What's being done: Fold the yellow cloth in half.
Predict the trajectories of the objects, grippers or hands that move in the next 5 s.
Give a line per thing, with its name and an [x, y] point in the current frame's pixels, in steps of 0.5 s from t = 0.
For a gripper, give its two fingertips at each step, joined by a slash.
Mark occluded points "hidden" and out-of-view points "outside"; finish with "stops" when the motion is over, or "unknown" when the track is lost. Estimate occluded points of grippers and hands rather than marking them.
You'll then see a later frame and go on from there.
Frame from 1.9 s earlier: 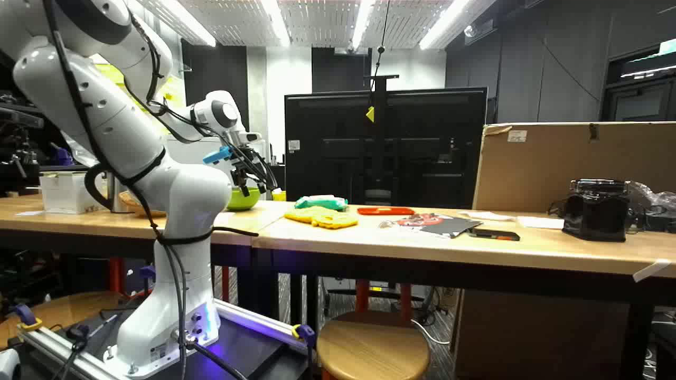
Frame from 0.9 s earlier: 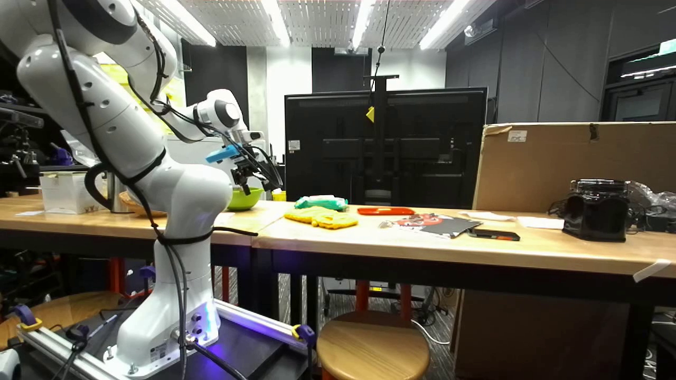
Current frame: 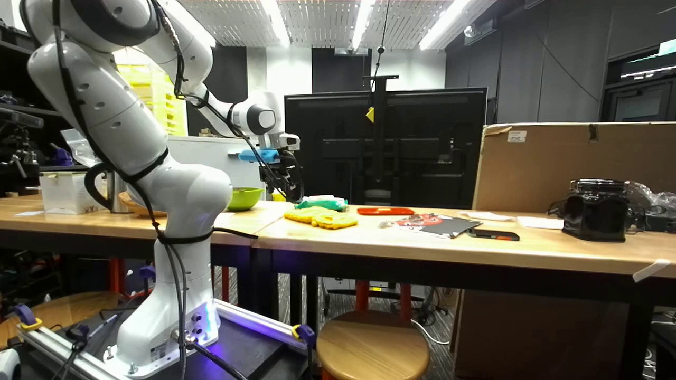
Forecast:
gripper: [291, 195]/[273, 193] [295, 197]/[277, 193] [305, 199]/[289, 193] [317, 194]/[303, 187] [325, 203]/[311, 195] [331, 209]/[316, 200] [334, 210]/[317, 201] [333, 215]/[316, 205] [335, 218]/[319, 209] [340, 219]/[324, 208] [339, 223]/[324, 210]

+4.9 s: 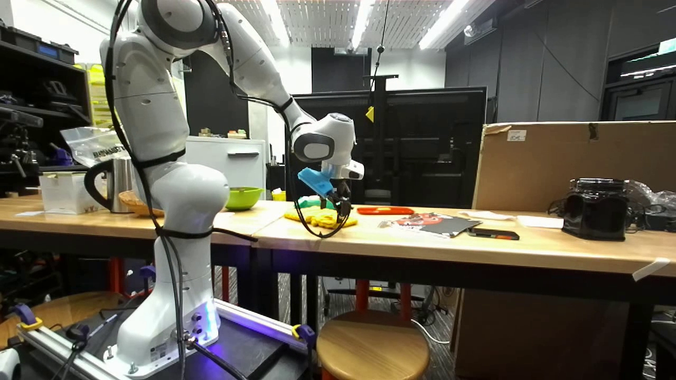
yellow knitted cloth: [321, 217] [321, 217] [321, 217] [321, 217] [321, 217] [321, 217] [321, 217] [321, 217] [320, 214] [318, 211] [311, 201]
gripper: [339, 222]/[324, 210] [340, 224]/[325, 211] [341, 225]/[326, 212] [345, 225]/[330, 212] [345, 224]/[329, 212] [344, 225]/[329, 213] [342, 227]/[330, 217] [338, 225]/[334, 222] [335, 222]/[334, 222] [322, 203]/[321, 203] [306, 181]/[306, 181]

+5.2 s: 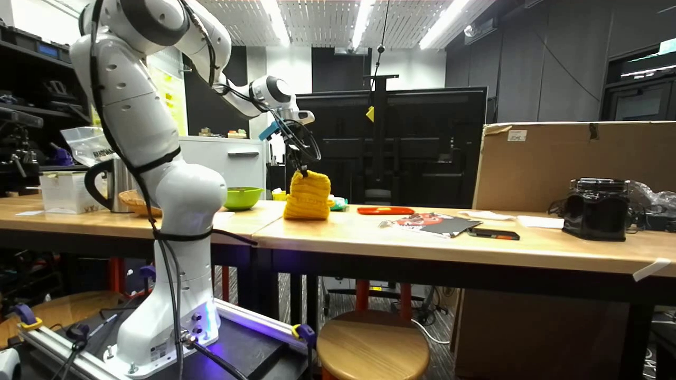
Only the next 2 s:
yellow knitted cloth: [307, 197] [307, 200] [307, 204] [306, 209] [305, 212]
gripper: [305, 177]/[305, 177] [304, 182]/[303, 182] [298, 192]/[297, 192] [300, 195]/[293, 197] [298, 190]/[284, 192]

